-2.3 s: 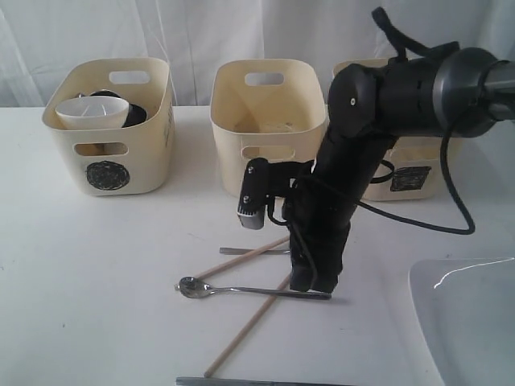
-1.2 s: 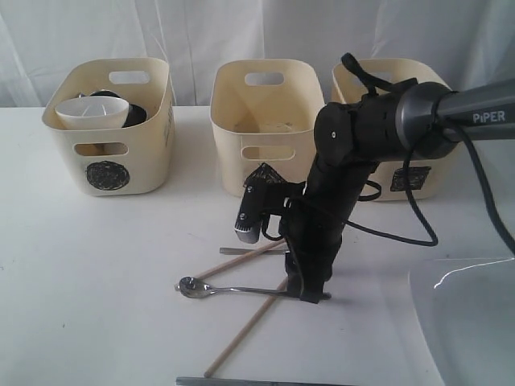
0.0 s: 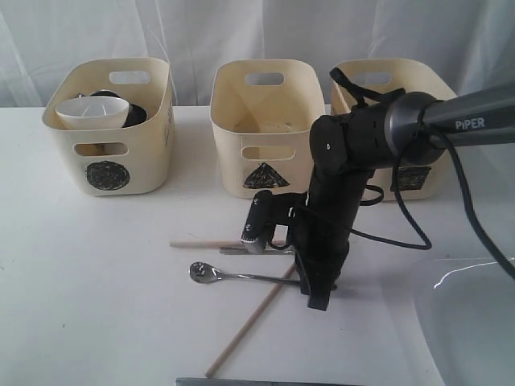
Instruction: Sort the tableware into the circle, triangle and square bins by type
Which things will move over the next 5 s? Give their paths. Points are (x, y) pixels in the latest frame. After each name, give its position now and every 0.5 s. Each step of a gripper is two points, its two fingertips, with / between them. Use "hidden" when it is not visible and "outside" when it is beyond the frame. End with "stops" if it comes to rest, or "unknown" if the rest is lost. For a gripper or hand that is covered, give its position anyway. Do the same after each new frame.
metal spoon: (256, 277) (254, 261) (241, 64) (243, 59) (245, 55) (255, 98) (265, 142) (266, 145) hidden hidden hidden
wooden chopstick: (247, 244) (253, 213) (256, 203) stops
robot's right gripper: (307, 293)/(308, 286) (313, 273)/(313, 266) (292, 125)/(298, 119) (276, 81)/(283, 79) (263, 100)/(269, 98) (256, 106)/(275, 96) (286, 60)/(308, 47) (277, 198)/(296, 173) (236, 287)/(238, 240) (230, 344)/(209, 296) (256, 339)/(236, 307)

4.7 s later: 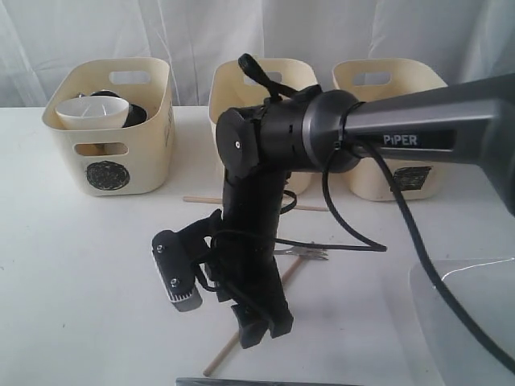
wooden chopstick: (259, 310) (259, 310) (258, 306) (265, 307) (262, 290) (262, 201) (279, 37) (261, 49) (248, 106) (251, 126) (256, 136)
robot's right gripper: (247, 345)/(224, 301) (262, 327)/(242, 297) (260, 322)/(243, 297) (256, 319)/(254, 314) (254, 314)/(253, 309) (218, 183)/(219, 178) outside (249, 33)/(253, 31) (242, 47)/(268, 39) (244, 10)/(275, 0) (306, 71)/(323, 62)

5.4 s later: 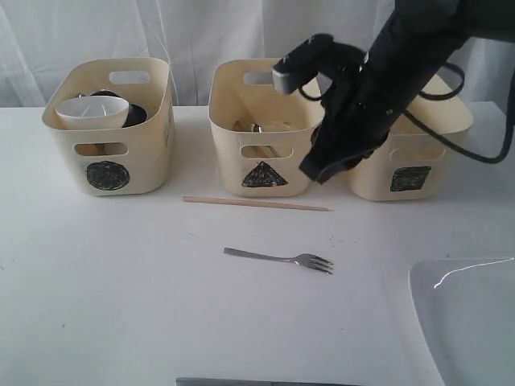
robot's right gripper: (314, 173)/(326, 162) (293, 232)/(301, 193) (297, 233)/(317, 205) (293, 216)/(313, 189) (296, 235)/(313, 207) (294, 219)/(309, 189) (302, 210)/(313, 177) (306, 235)/(311, 205) (309, 226)/(319, 198) (303, 228)/(314, 205) (298, 236)/(305, 223)

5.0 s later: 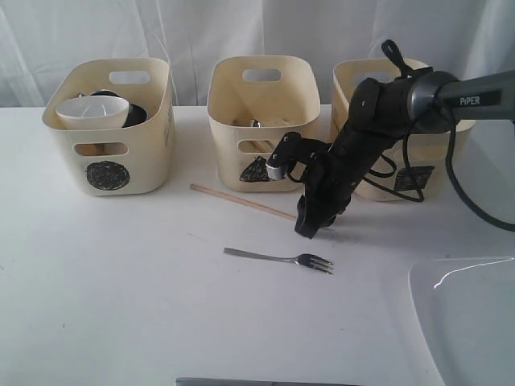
wooden chopstick: (259, 207) (241, 203) (242, 165) (272, 76) (278, 76) (261, 143) stops
robot's right gripper: (298, 236)/(305, 223) (302, 241)/(302, 240) (288, 203)/(289, 201) (326, 111)/(328, 110) (316, 109)/(318, 108) (305, 88)/(311, 85) (331, 79)/(333, 78) (312, 205)/(316, 199) (308, 263)/(315, 230) (294, 271)/(302, 239) (296, 276)/(301, 251)

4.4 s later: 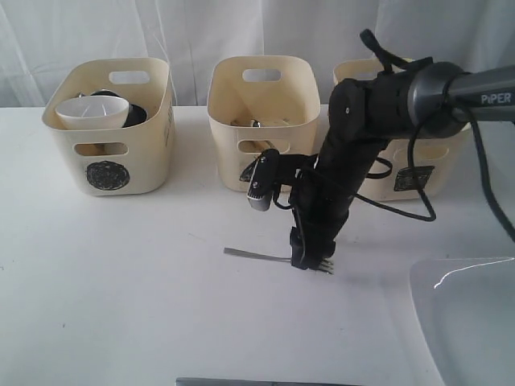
metal fork: (280, 259) (280, 259) (282, 257) (275, 212) (258, 102) (249, 48) (253, 69) (262, 100) (268, 146) (268, 146) hidden
robot's right gripper: (297, 263)/(303, 230) (294, 278)/(301, 248) (300, 273)/(302, 257) (298, 246)/(301, 229) (271, 97)/(284, 82) (260, 71)/(274, 59) (262, 96)/(276, 86) (266, 84)/(284, 75) (260, 77)/(272, 71) (278, 106)/(278, 106) (311, 229)/(311, 229)

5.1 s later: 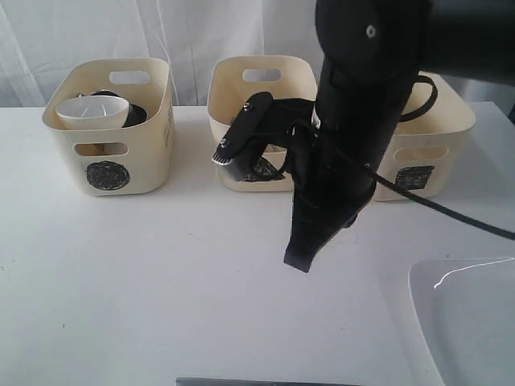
robot's right gripper: (318, 231)/(318, 231) (266, 247)/(269, 236) (241, 354)/(250, 305) (258, 268)/(268, 246) (256, 275)/(259, 270) outside/(287, 358) outside/(230, 368) outside/(231, 365) outside/(247, 365) outside/(252, 368) outside

